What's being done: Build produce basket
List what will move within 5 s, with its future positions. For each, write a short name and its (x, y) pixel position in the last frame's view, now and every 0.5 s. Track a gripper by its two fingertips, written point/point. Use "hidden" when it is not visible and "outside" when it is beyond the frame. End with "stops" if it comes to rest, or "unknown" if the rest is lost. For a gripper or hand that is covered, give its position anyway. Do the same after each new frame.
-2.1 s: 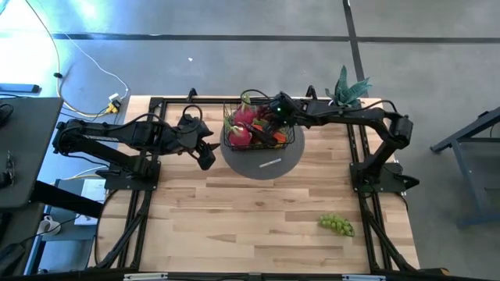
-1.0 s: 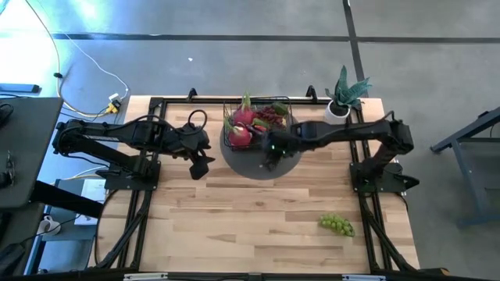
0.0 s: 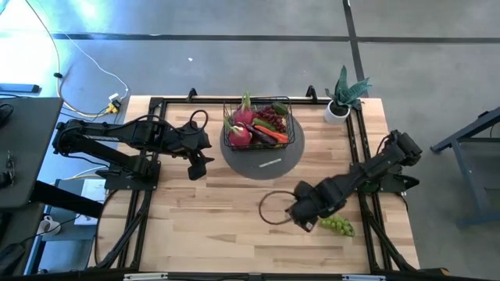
green grape bunch: (337, 225) (337, 225) (337, 224) (335, 224) (320, 226) (285, 208) (261, 166) (263, 132) (276, 114) (274, 117) (270, 123)
robot's left gripper: (211, 148)/(214, 159) (212, 147)/(215, 158) (212, 147)/(215, 158) (212, 147)/(215, 158) (212, 147)/(215, 158) (209, 152)/(211, 163) (206, 155)/(208, 165) (195, 144)/(197, 154) (184, 135)/(186, 144) (187, 141)/(189, 150) (195, 150)/(195, 158)
robot's right gripper: (307, 212)/(315, 202) (325, 217)/(333, 205) (334, 224)/(341, 213) (334, 228)/(340, 219) (323, 225)/(324, 224) (286, 207)/(286, 207) (261, 167)/(261, 167) (263, 119)/(263, 119) (278, 111)/(278, 110) (276, 115)/(279, 114) (272, 112)/(281, 109)

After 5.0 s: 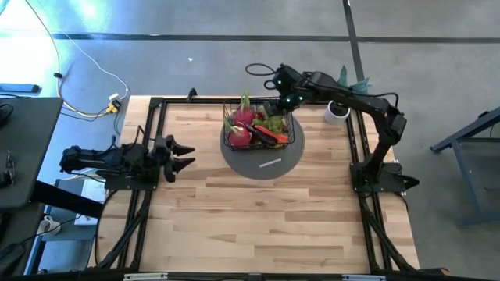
robot's right gripper: (272, 112)/(281, 109) (266, 103)/(276, 100) (255, 121)/(263, 116) (257, 133)/(265, 125) (287, 127)/(294, 117) (309, 135)/(314, 126) (316, 144)/(320, 136) (319, 148)/(322, 140) (316, 152)/(318, 145) stops

